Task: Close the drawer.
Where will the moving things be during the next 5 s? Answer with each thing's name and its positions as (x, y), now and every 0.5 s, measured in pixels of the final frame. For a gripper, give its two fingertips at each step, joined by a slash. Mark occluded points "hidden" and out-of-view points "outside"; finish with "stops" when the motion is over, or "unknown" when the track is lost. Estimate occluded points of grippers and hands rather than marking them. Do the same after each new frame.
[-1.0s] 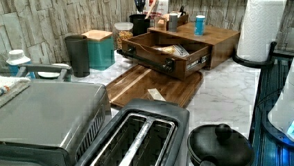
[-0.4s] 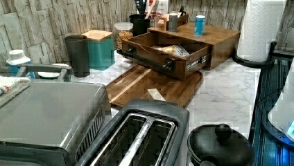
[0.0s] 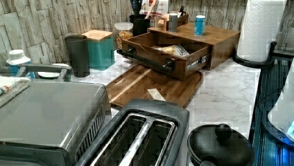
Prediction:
wooden drawer with black handle: (165, 54) (165, 54) (165, 54) (165, 54) (165, 54) (166, 54) (169, 52) (177, 49) (185, 46) (187, 44) (187, 44)
black robot gripper: (136, 14)/(138, 14) (123, 21)/(126, 21) (119, 39)/(121, 40) (123, 65)/(126, 65) (135, 75)/(138, 75) (140, 71)/(143, 72) (143, 66)/(146, 67) (152, 62)/(155, 63) (162, 57)/(164, 58) (166, 54)/(169, 55) (166, 54)/(169, 55)

